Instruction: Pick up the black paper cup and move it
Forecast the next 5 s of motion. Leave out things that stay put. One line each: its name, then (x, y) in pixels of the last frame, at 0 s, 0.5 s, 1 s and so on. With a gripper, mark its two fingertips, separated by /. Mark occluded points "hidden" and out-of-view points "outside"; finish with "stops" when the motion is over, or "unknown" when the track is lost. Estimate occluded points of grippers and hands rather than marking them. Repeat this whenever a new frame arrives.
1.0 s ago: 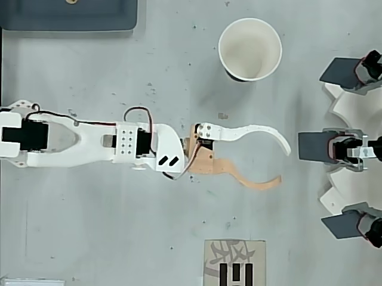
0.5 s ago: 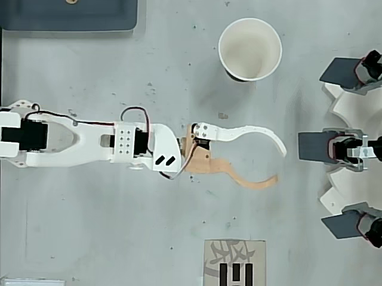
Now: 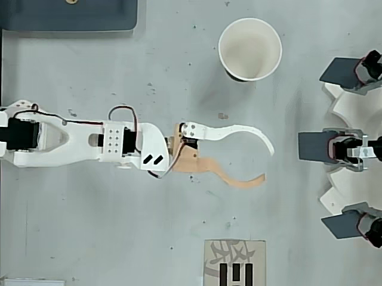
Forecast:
gripper: (249, 155)/(249, 152) (230, 154)/(230, 151) (208, 152)/(208, 151) (189, 151)/(190, 144) (178, 150)/(180, 123) (174, 130)/(172, 92) (179, 111)/(172, 68) (206, 96)/(197, 53) (228, 83)/(217, 41) (244, 76)/(232, 34) (255, 59)/(242, 17)

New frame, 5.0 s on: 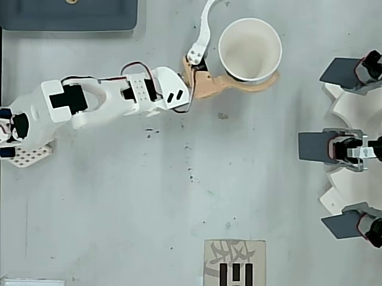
black paper cup with white interior: (249, 50) (249, 50) (252, 51) (253, 55) (248, 54) (234, 67) (218, 82) (202, 96) (193, 121) (203, 136) (225, 141)
gripper: (255, 59)/(242, 17) (257, 57)/(248, 28) (256, 58)/(251, 44) (255, 59)/(253, 52) (252, 59)/(250, 51) (240, 72)/(238, 64) (221, 90)/(219, 81) (209, 105)/(207, 96) (196, 126)/(196, 117) (204, 144)/(204, 135) (230, 145)/(230, 136)

